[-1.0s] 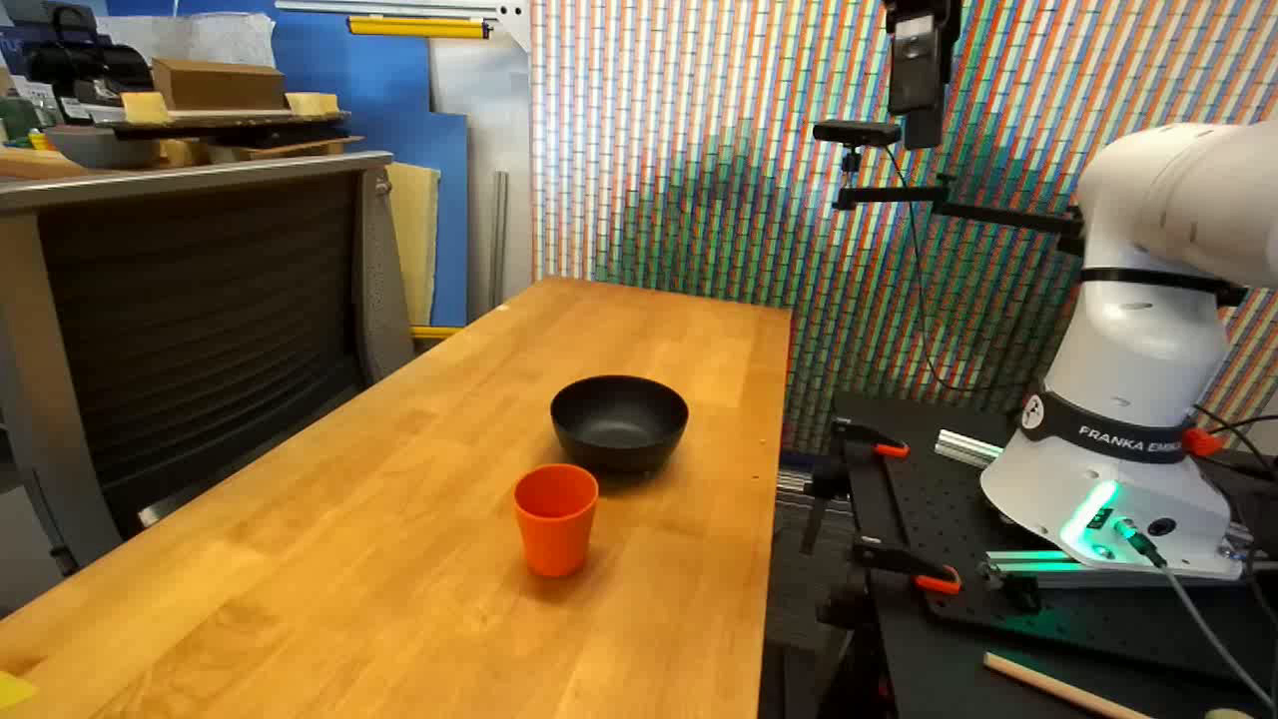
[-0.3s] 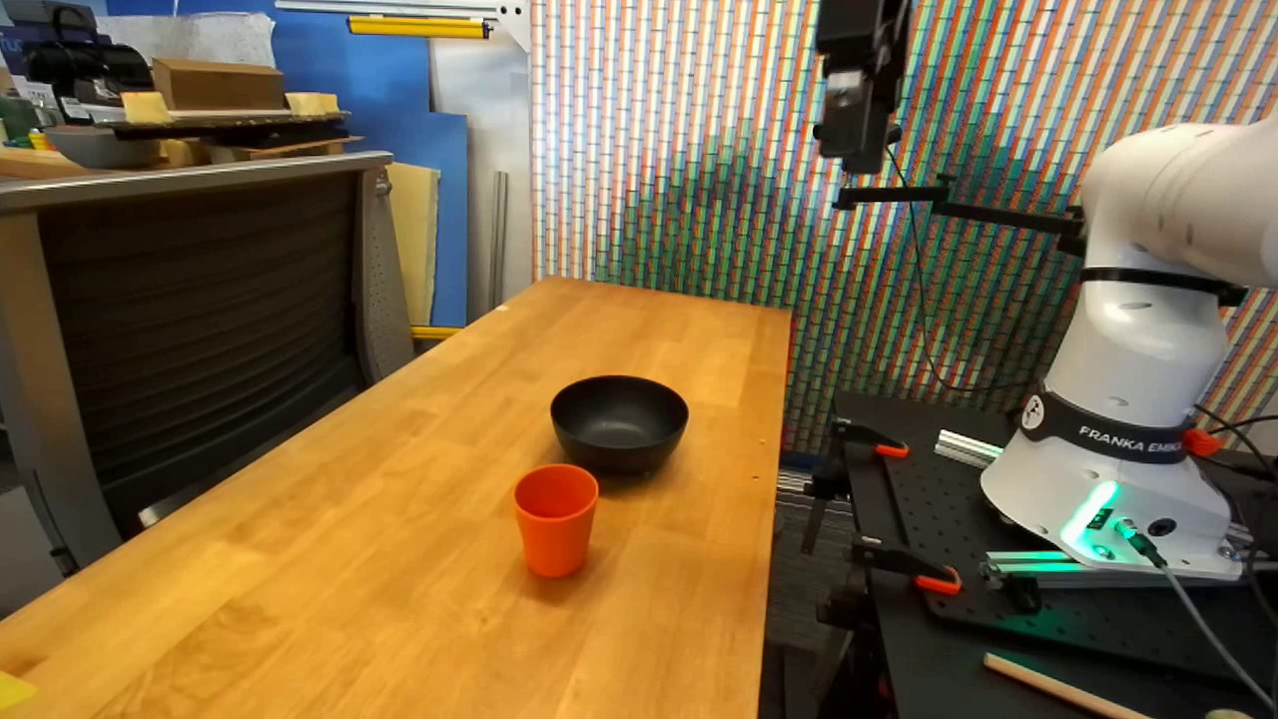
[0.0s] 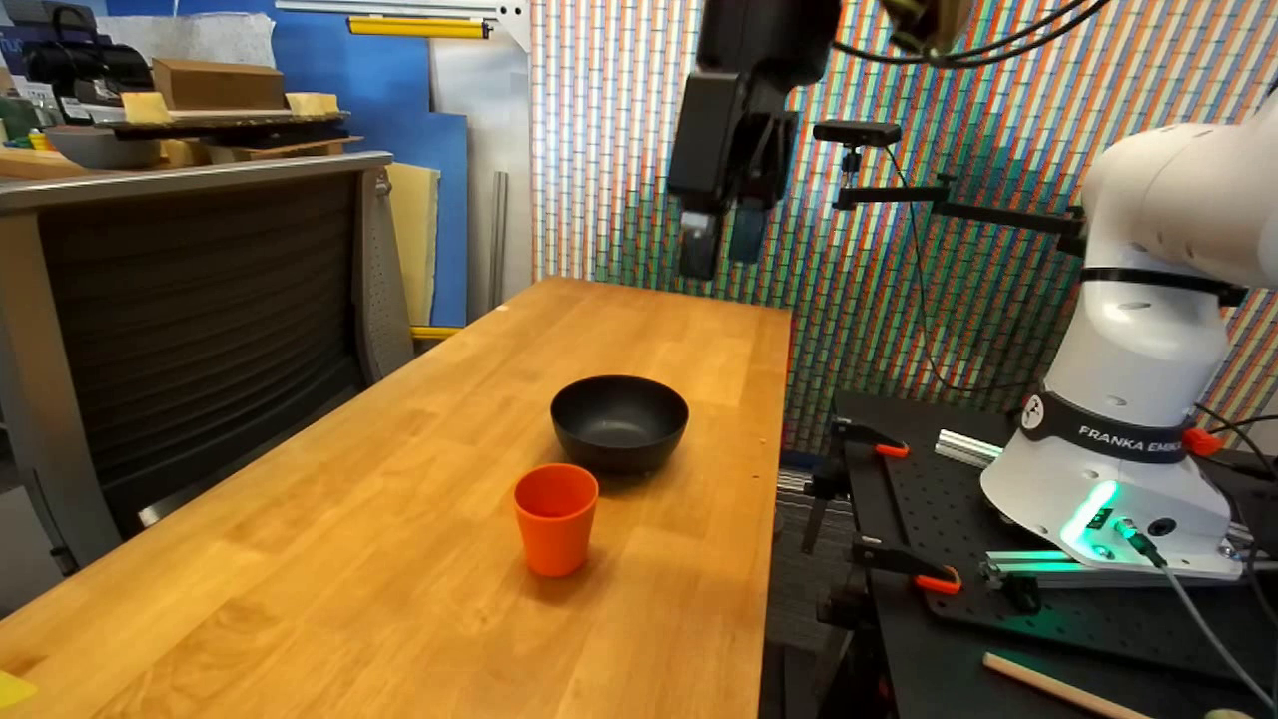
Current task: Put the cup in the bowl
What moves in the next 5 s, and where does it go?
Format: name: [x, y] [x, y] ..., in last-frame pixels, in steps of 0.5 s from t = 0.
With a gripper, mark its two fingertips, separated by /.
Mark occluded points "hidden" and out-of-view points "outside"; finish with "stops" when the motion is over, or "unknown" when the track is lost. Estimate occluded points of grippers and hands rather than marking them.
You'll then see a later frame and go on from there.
orange cup: [555, 519] [555, 519] [555, 519] [554, 522] [552, 530] [544, 458] [575, 357] [628, 386] [615, 441] [577, 471] [603, 471]
black bowl: [619, 423] [619, 423] [619, 423] [619, 423] [619, 423] [619, 423] [619, 423] [621, 426] [633, 439] [605, 469] [605, 469]
gripper: [739, 261]/[696, 277] [637, 348]/[588, 396] [603, 393]/[557, 448] [614, 445]/[576, 498] [593, 504]/[579, 523] [559, 474]/[556, 477] [601, 340]/[597, 342] [662, 392]/[659, 393] [645, 446]/[637, 449] [611, 450]/[563, 471] [600, 359]/[532, 385]

